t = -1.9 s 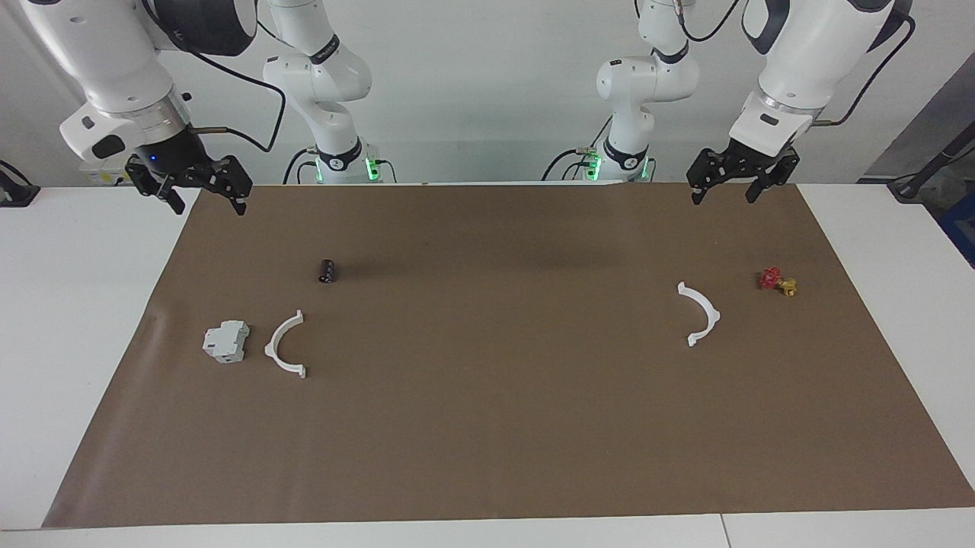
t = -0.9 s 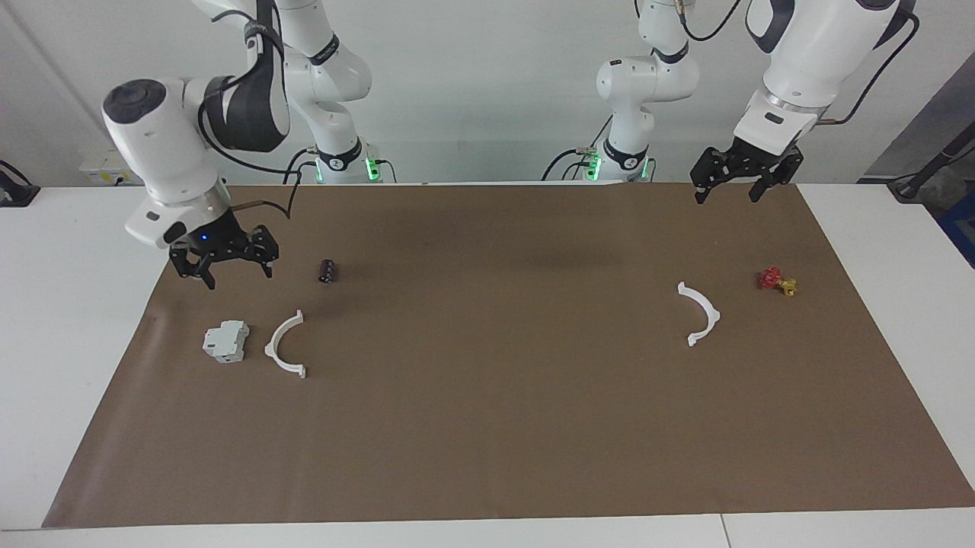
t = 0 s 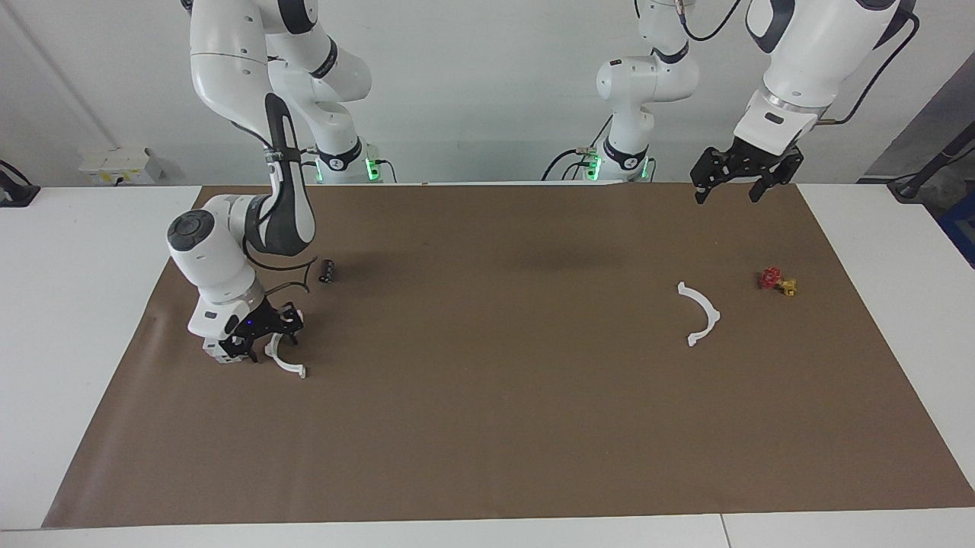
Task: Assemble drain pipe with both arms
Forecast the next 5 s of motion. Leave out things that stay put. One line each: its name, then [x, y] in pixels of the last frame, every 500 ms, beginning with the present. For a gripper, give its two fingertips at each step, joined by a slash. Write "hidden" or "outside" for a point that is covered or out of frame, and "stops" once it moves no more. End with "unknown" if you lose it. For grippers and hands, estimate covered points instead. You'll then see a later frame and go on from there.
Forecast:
white half-ring pipe clamp: [283, 344] [288, 338] [338, 334] [419, 327] [468, 327] [482, 324] [491, 323] stops
robot's left gripper: [703, 199]/[753, 197] [703, 199]/[753, 197] [703, 199]/[753, 197] [703, 199]/[754, 197] [703, 199]/[754, 197] [703, 199]/[753, 197] [703, 201]/[753, 199] [708, 222]/[756, 219] [705, 258]/[750, 254] [710, 303]/[751, 297] [699, 323]/[738, 319]
robot's right gripper: [255, 359]/[293, 343] [268, 354]/[280, 349] [306, 348]/[315, 345] [406, 331]/[416, 330] [452, 333]/[461, 332] [472, 327]/[481, 327] [471, 328]/[480, 327] [472, 327]/[481, 327] [459, 323]/[496, 322] [333, 298]/[381, 303] [238, 261]/[288, 266]

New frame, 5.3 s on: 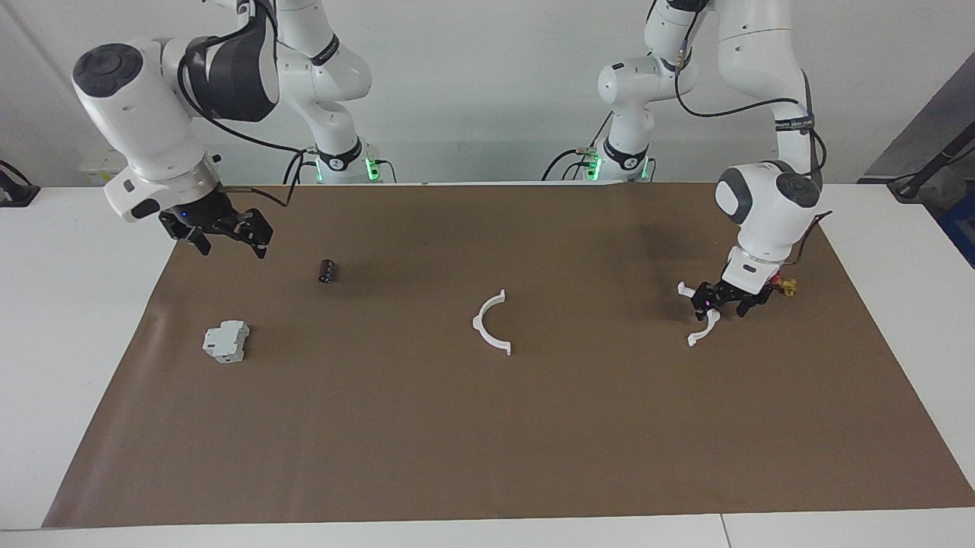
white half-ring pipe clamp: [701, 314] [701, 314] [696, 318] [649, 321] [567, 317] [540, 323] [530, 323] [526, 321] stops
robot's left gripper: [703, 320]/[741, 316] [700, 319]/[736, 315] [708, 322]/[717, 321] [665, 327]/[673, 325] [575, 312]/[583, 311] [546, 328]/[554, 325] [540, 325]/[548, 323] [536, 322]/[545, 321] stops
robot's right gripper: [209, 252]/[260, 255] [186, 200]/[243, 202] [193, 204]/[249, 206] [179, 203]/[235, 204] stops

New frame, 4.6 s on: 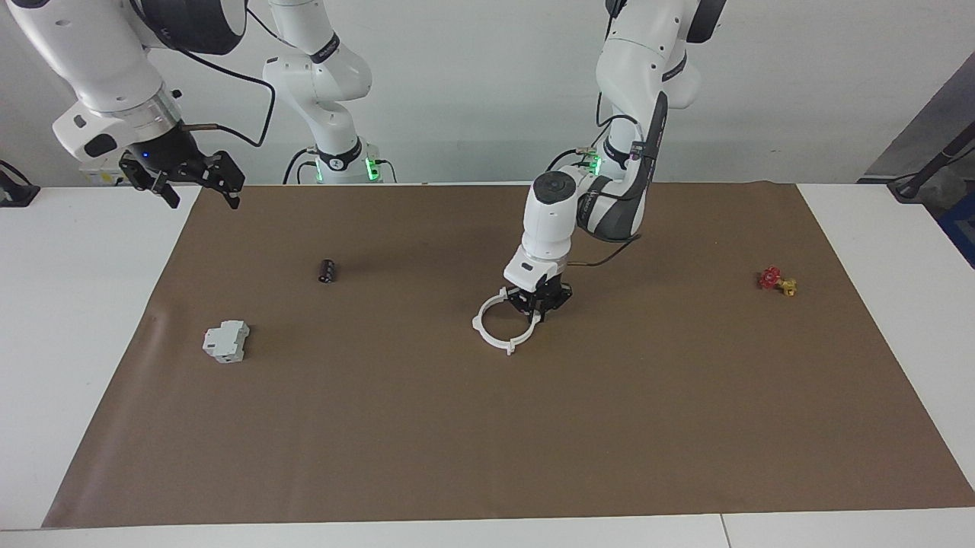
robot's left gripper: [531, 321]/[539, 321] [530, 322]/[539, 321] [519, 321]/[552, 317] [572, 300]/[613, 291] [658, 262]/[704, 254] [722, 229]/[769, 225] [720, 230]/[764, 228] [715, 237]/[761, 236] [718, 207]/[766, 206] [739, 173]/[790, 171] [739, 173]/[790, 171]

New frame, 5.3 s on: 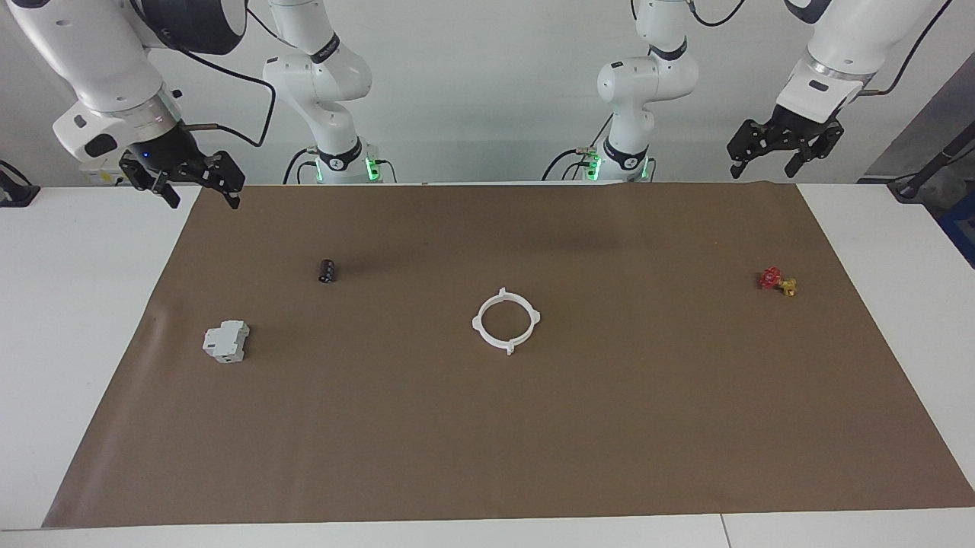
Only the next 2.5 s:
robot's left gripper: [739, 173]/[790, 172] [742, 183]/[793, 182] [745, 193]/[797, 192] [737, 194]/[789, 194] stops

